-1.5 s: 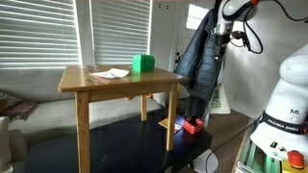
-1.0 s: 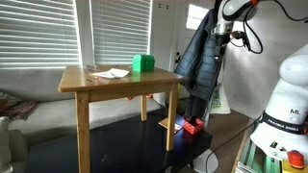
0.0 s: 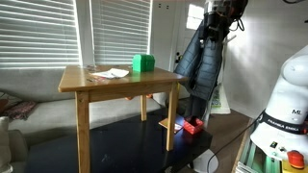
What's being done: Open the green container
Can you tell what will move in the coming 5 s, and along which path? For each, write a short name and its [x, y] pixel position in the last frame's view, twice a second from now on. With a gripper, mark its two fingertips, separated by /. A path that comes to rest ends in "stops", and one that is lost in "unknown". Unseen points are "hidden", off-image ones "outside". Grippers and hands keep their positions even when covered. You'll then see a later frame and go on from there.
gripper: [212, 50]/[203, 49] [200, 42]/[185, 40] [186, 41]/[170, 37] [185, 40]/[169, 36] [172, 37]/[156, 33] [161, 44]/[148, 40] [152, 48]/[140, 44] [150, 52]/[140, 49] [149, 56]/[139, 53] [150, 58]/[140, 56] [152, 58]/[140, 57]

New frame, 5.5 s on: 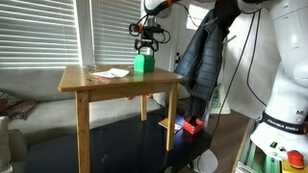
green chest-shaped container: [144, 63] [149, 64] [154, 65] [157, 65] stops
gripper: [153, 58]/[140, 57] [157, 58]/[144, 58] [159, 57]/[149, 59] [161, 57]/[153, 59] [167, 53]/[155, 53] [166, 52]/[153, 52] [164, 54]/[152, 54] [161, 56]/[149, 56] [163, 57]/[151, 57] stops

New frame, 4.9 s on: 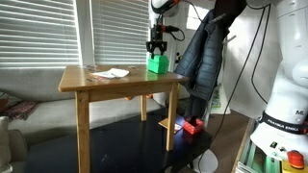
green chest-shaped container: [158, 64] [162, 61] [166, 62] [161, 61] [156, 61] [156, 60] [154, 57] [154, 55] [152, 59] [151, 60] [150, 61]
gripper: [162, 58]/[153, 59] [166, 52]/[158, 55] [168, 51]/[160, 57] [161, 51]/[154, 59] [156, 50]/[149, 59] [155, 48]/[148, 57] [154, 45]/[148, 54] [154, 42]/[148, 52] [152, 46]/[146, 56] [151, 46]/[145, 55] [150, 48]/[143, 57]

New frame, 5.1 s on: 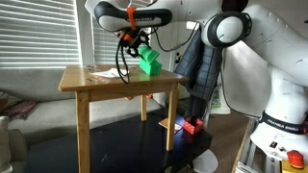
green chest-shaped container: [150, 61] [151, 61] [151, 60] [155, 51] [152, 50] [148, 50] [145, 51] [148, 55] [149, 58] [150, 59] [149, 61]
gripper: [150, 48]/[143, 57] [151, 48]/[144, 56] [151, 47]/[144, 56] [154, 36]/[149, 47] [146, 33]/[144, 45] [139, 35]/[137, 46] [140, 35]/[138, 46] [142, 39]/[141, 50] [143, 44]/[143, 54] [143, 45]/[143, 56] [142, 44]/[142, 57]

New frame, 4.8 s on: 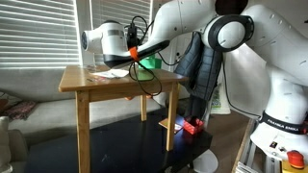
gripper: [143, 45]/[143, 56] [142, 44]/[142, 57] [142, 43]/[142, 58] [145, 36]/[144, 50] [151, 30]/[147, 40] [150, 39]/[145, 46] [151, 50]/[146, 53] [155, 52]/[149, 52] [155, 52]/[148, 53] [154, 55]/[146, 56] [153, 57]/[144, 58]

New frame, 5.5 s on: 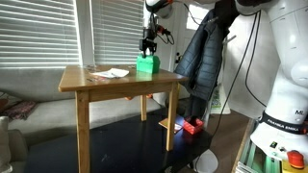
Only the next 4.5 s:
green chest-shaped container: [148, 64] [149, 63] [151, 61] [153, 59] [153, 58] [152, 58] stops
gripper: [151, 59]/[144, 58] [151, 57]/[145, 58] [153, 51]/[147, 55] [155, 47]/[149, 54] [152, 46]/[148, 54] [151, 46]/[147, 55] [150, 47]/[147, 55] [149, 48]/[146, 56] stops

